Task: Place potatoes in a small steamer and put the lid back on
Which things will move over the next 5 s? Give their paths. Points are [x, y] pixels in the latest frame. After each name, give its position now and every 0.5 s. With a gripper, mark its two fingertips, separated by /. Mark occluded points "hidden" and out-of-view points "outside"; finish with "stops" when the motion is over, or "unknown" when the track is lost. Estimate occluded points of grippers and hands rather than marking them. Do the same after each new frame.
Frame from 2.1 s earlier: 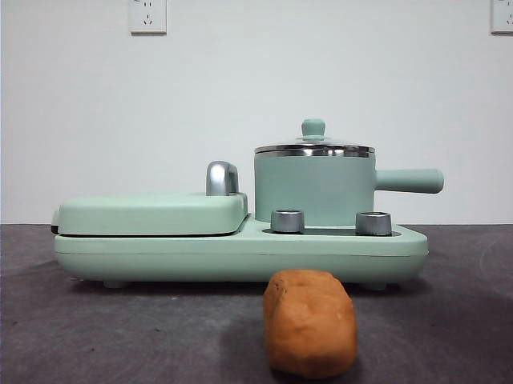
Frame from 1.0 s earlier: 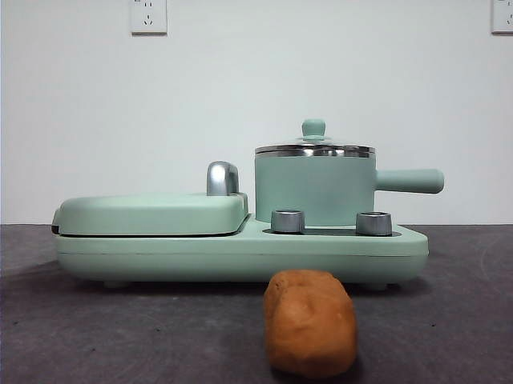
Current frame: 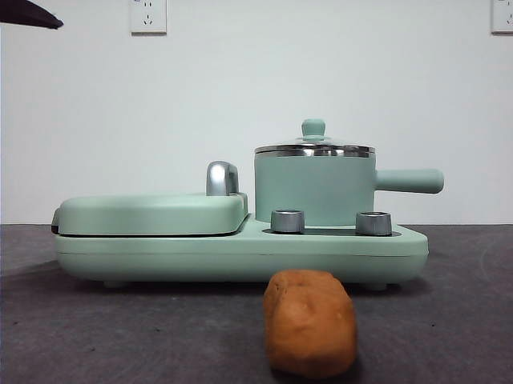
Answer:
glass lid with green knob: [314, 140] [314, 140] [314, 140] [314, 140] [314, 140] [314, 140] [315, 140] [315, 117] [294, 73] [242, 67] [211, 70]
left gripper: [63, 25]/[84, 0] [141, 23]/[171, 0] [224, 54]/[266, 8] [273, 98]/[325, 69] [292, 126]/[342, 113] [296, 135]/[338, 128] [302, 135]/[333, 132] [302, 107]/[327, 105] [279, 56]/[307, 53] [230, 49]/[256, 47] [200, 54]/[225, 53]
right gripper: outside outside outside outside outside outside outside outside outside [380, 91]/[462, 148] [262, 192]/[364, 230]

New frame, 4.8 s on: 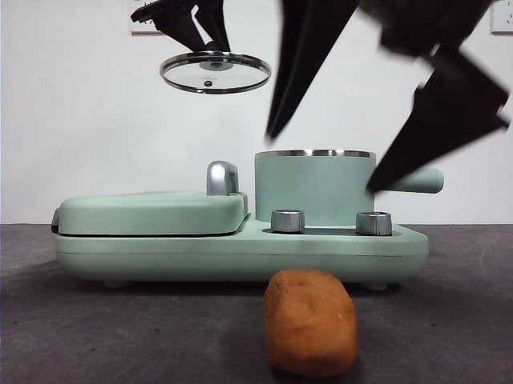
glass lid with green knob: [216, 70] [204, 71] [199, 72] [196, 72] [193, 73] [192, 74] [192, 75] [192, 76] [193, 77] [208, 76] [244, 70]
orange-brown potato: [310, 323] [310, 323] [312, 317] [307, 199] [308, 80] [311, 113] [329, 154] hidden hidden hidden hidden
left gripper: [204, 54]/[229, 52] [193, 55]/[218, 54] [188, 55]/[214, 55] [185, 56]/[211, 56] [182, 57]/[207, 57] [182, 57]/[207, 58] [181, 58]/[207, 59] [182, 60]/[207, 61] [183, 61]/[208, 62] [197, 59]/[222, 59] [232, 52]/[258, 51]
right gripper: [269, 141]/[369, 191] [249, 280]/[357, 296] [258, 334]/[350, 321] [270, 216]/[339, 200] [282, 92]/[332, 86] [291, 122]/[331, 115] [308, 161]/[343, 157] [304, 161]/[345, 159] [318, 127]/[363, 133] [390, 48]/[437, 65] [463, 4]/[511, 24]

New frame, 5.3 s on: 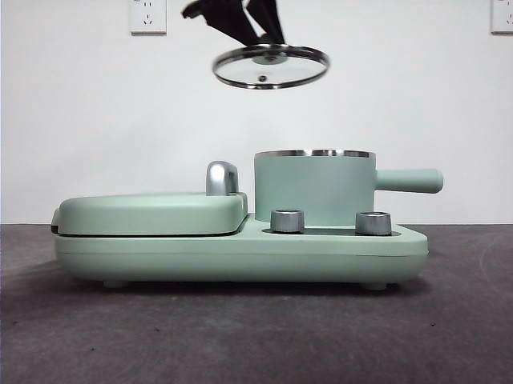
glass lid with green knob: [271, 64] [306, 102] [311, 122] [316, 129] [317, 138] stops
left gripper: [258, 46]/[285, 45] [293, 87]/[321, 84] [298, 109]/[325, 107] [304, 118]/[331, 117] [306, 133]/[331, 131] [305, 135]/[329, 133] [289, 113]/[327, 104] [272, 87]/[327, 68] outside outside outside

